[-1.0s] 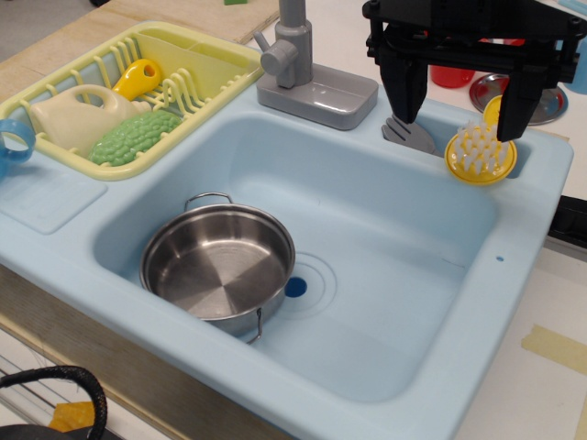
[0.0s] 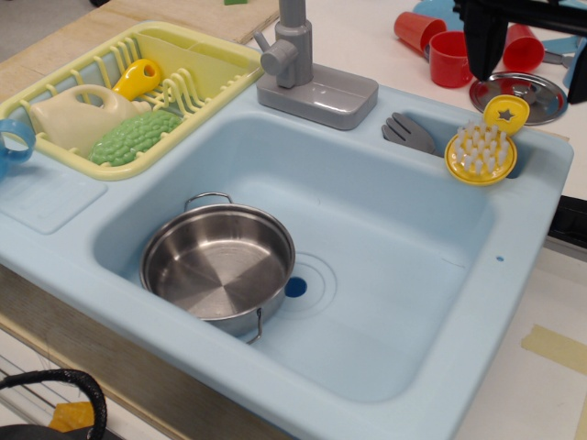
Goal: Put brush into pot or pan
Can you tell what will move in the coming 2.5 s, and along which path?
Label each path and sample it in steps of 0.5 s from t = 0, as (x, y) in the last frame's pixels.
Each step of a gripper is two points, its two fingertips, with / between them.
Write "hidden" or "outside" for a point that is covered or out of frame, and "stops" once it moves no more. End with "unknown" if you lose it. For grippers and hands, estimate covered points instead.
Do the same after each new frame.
yellow scrub brush: (486, 142) (486, 142) (486, 142) (477, 149) (435, 160) (351, 170)
black robot gripper: (482, 80)/(576, 103) (468, 117)/(558, 138) (452, 140)/(538, 159) (449, 153)/(515, 168) (417, 156)/(465, 168) (333, 162)/(383, 172)

